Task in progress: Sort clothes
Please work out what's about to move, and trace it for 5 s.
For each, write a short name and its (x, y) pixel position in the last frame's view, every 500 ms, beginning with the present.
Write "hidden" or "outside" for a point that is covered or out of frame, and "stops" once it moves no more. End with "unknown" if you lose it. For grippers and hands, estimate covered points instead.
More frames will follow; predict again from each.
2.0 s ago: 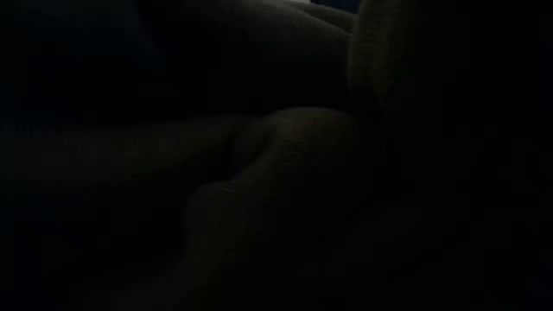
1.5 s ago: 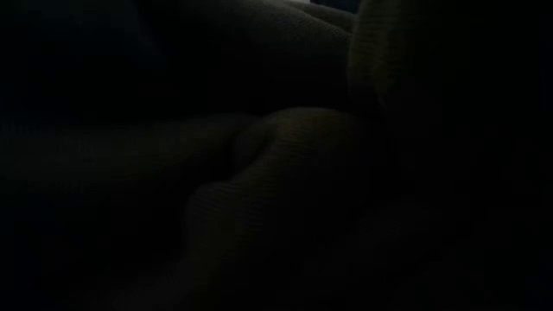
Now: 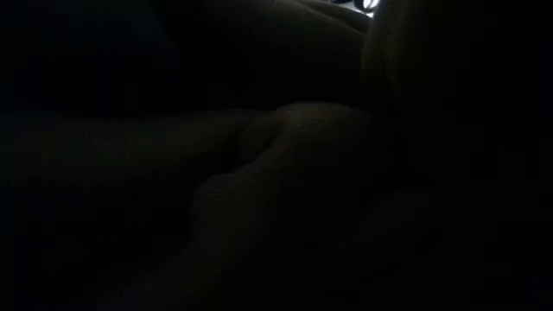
dark olive garment: (321, 141) (321, 141) (321, 141) (321, 141) (321, 141) (321, 141) (321, 141) (321, 141) (303, 144) (278, 152) (278, 152)

